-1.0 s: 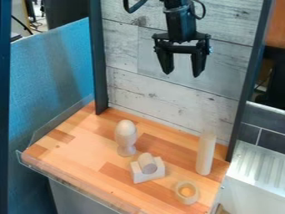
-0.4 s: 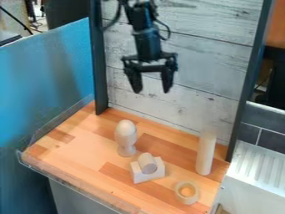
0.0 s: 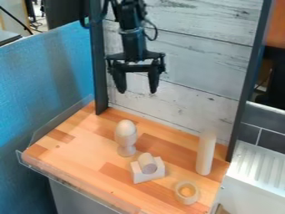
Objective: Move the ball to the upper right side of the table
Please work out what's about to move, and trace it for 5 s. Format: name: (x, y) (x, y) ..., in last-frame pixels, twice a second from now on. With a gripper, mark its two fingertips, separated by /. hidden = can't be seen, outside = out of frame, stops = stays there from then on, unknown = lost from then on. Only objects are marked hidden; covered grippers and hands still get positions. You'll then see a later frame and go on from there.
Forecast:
wooden ball: (126, 129) (126, 129) (126, 129) (126, 129) (126, 129) (126, 129) (127, 129) (137, 120) (160, 121) (173, 129) (177, 139)
black robot gripper: (122, 93)/(153, 93) (122, 108)/(151, 110) (121, 113)/(149, 116) (116, 118)/(143, 123) (110, 124)/(138, 130) (114, 126)/(136, 131) (116, 126)/(136, 131) (125, 117)/(146, 121) (149, 119)/(170, 123) (162, 126)/(182, 131) (167, 136)/(186, 141)

